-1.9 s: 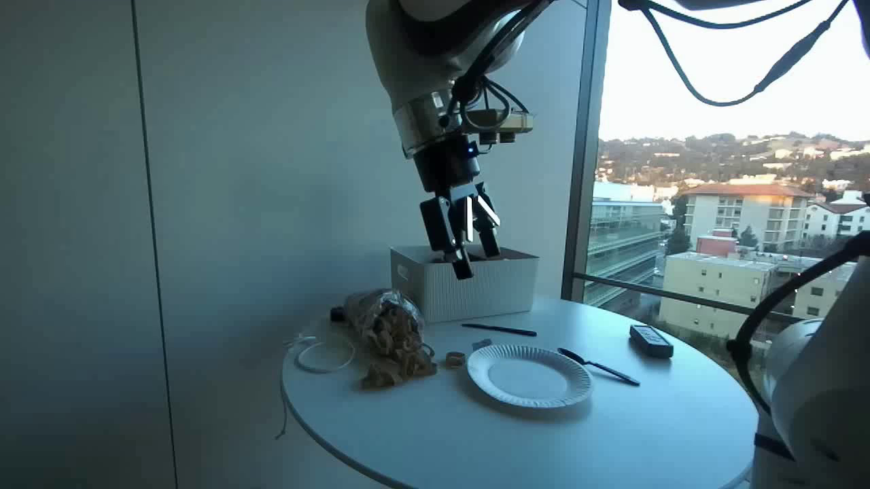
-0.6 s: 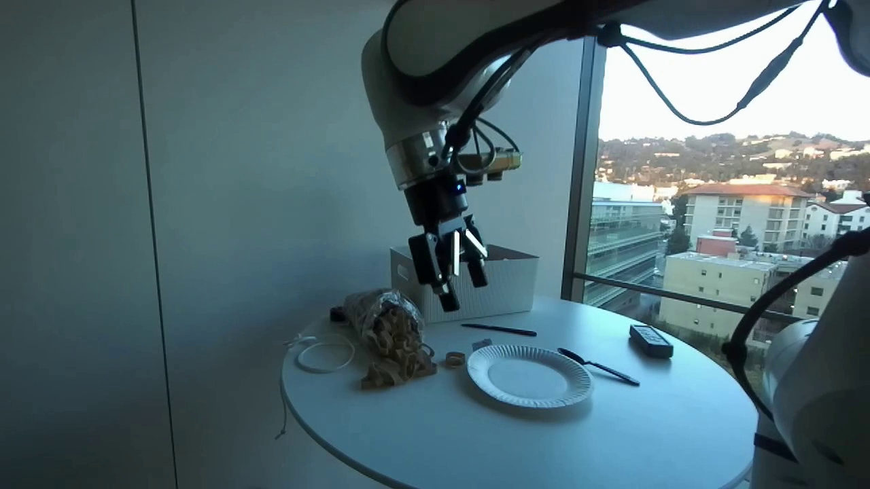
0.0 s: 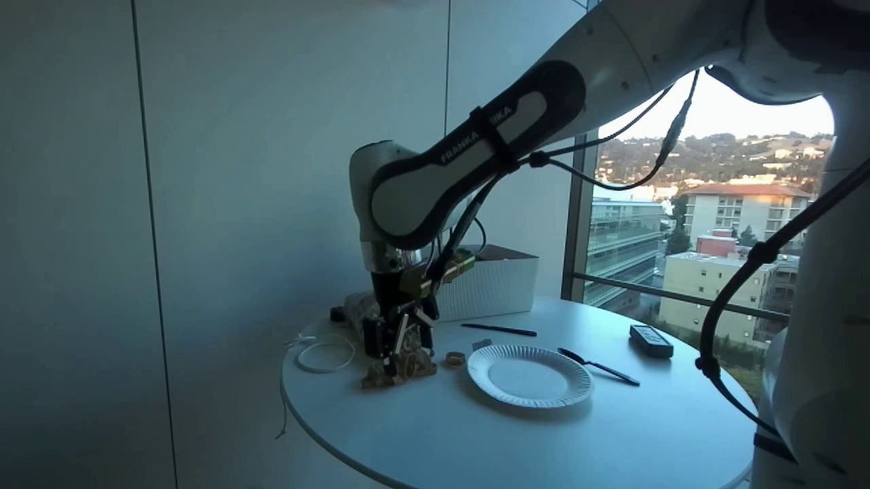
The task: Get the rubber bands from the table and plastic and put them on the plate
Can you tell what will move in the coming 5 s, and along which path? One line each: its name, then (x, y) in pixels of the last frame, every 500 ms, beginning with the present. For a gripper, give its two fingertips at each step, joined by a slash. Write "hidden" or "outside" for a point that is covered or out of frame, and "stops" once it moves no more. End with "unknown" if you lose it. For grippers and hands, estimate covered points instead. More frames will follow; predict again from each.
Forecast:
bunch of tan rubber bands: (404, 367) (404, 367) (404, 367) (404, 367) (405, 360) (418, 347) (468, 352) (519, 358) (532, 366) (531, 364) (537, 370)
small tangle of tan rubber bands: (382, 375) (385, 375) (387, 374) (391, 368) (390, 359) (401, 345) (448, 350) (496, 355) (508, 366) (511, 361) (519, 365)
tan rubber band: (408, 365) (408, 365) (408, 365) (405, 369) (404, 367) (408, 363) (420, 386) (433, 409) (439, 420) stops
gripper: (426, 346)/(394, 372) (422, 347)/(388, 374) (410, 358)/(387, 372) (400, 359)/(397, 361) (397, 356)/(396, 357) (406, 328)/(404, 328) (497, 286)/(495, 287) (548, 337)/(546, 338) (524, 369)/(522, 370) (531, 356)/(529, 357) (545, 363)/(527, 368)

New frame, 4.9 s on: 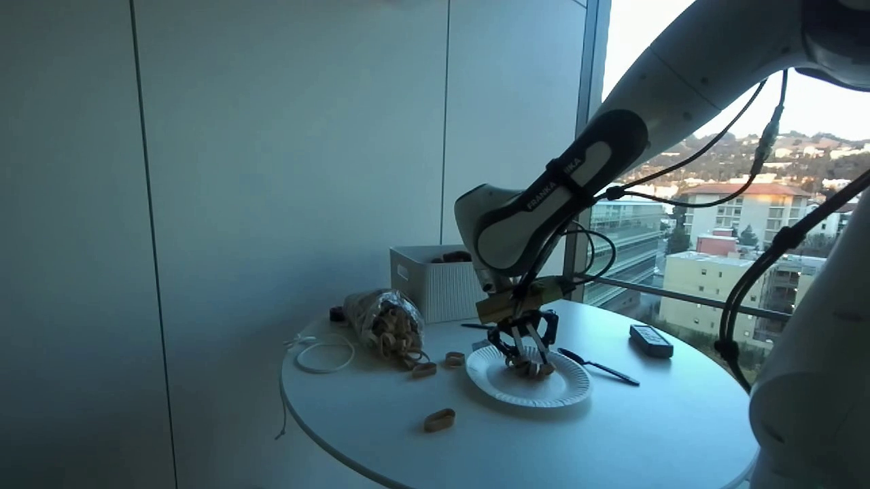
small tangle of tan rubber bands: (521, 367) (509, 351) (498, 335) (489, 327) (496, 355) (501, 365) (499, 353) (472, 344) (441, 352) (410, 361) (383, 371)
gripper: (545, 363)/(530, 368) (547, 332)/(509, 345) (560, 281)/(515, 300) (540, 316)/(503, 329) (574, 378)/(529, 398) (535, 363)/(515, 371) (511, 355)/(510, 355) (508, 337)/(485, 346) (485, 321)/(448, 338) (461, 344)/(424, 363) (433, 354)/(395, 372)

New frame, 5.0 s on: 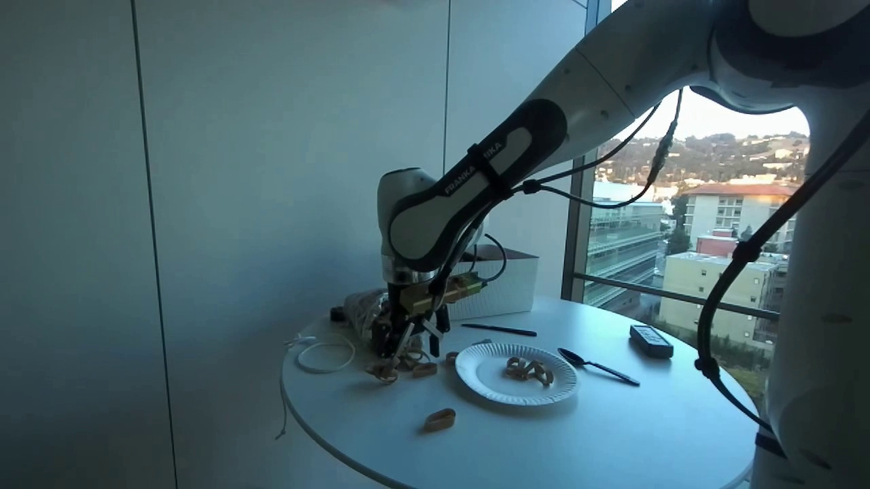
small tangle of tan rubber bands: (383, 371) (388, 371) (395, 367) (403, 362) (439, 356) (474, 350) (510, 353) (510, 372) (487, 355) (496, 375) (496, 375)
tan rubber band: (415, 357) (415, 357) (413, 359) (414, 361) (450, 359) (486, 357) (522, 364) (540, 387) stops
gripper: (433, 354)/(395, 372) (429, 358)/(398, 373) (416, 364)/(407, 369) (411, 363)/(408, 364) (413, 329)/(411, 330) (478, 317)/(475, 318) (528, 347)/(526, 348) (546, 358)/(522, 369) (534, 328)/(491, 345) (521, 312)/(477, 325) (480, 322)/(436, 336)

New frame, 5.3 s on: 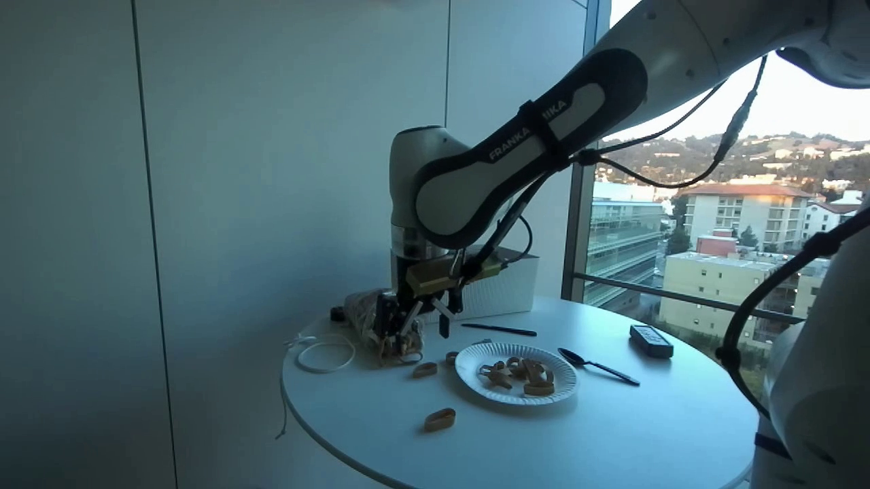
gripper: (442, 334)/(399, 350) (431, 343)/(388, 359) (423, 337)/(380, 347) (415, 331)/(373, 328) (413, 339)/(372, 331) (418, 332)/(377, 322) (419, 335)/(378, 326) (436, 333)/(395, 326) (434, 337)/(394, 330) (418, 326)/(379, 319) (409, 345)/(372, 335)

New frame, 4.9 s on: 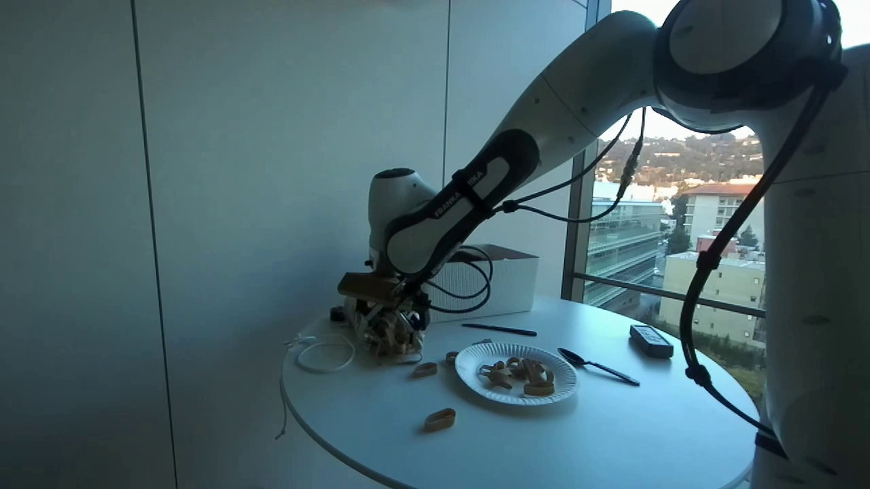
clear plastic bag of rubber bands: (385, 326) (385, 326) (385, 326) (385, 326) (385, 327) (385, 329) (386, 326) (390, 323) (394, 319) (402, 327) (404, 327)
small tangle of tan rubber bands: (391, 333) (390, 334) (389, 337) (390, 336) (390, 337) (393, 341) (397, 338) (409, 331) (420, 323) (433, 325) (446, 319)
gripper: (411, 340)/(373, 330) (399, 343)/(368, 333) (391, 339)/(378, 334) (404, 338)/(371, 329) (412, 340)/(374, 333) (410, 348)/(384, 344) (396, 344)/(391, 343) (395, 331)/(391, 331) (421, 321)/(417, 322) (438, 321)/(428, 324) (441, 319)/(440, 320)

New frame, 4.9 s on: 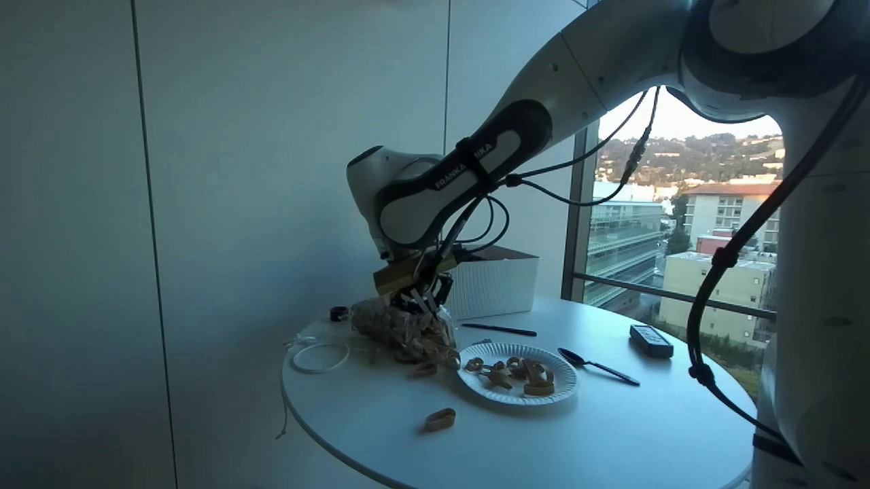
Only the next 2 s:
small tangle of tan rubber bands: (436, 322) (471, 313) (485, 316) (498, 343) (495, 362)
gripper: (436, 320)/(434, 321) (471, 307)/(469, 308) (487, 317)/(485, 319) (509, 344)/(501, 349) (519, 337)/(488, 357)

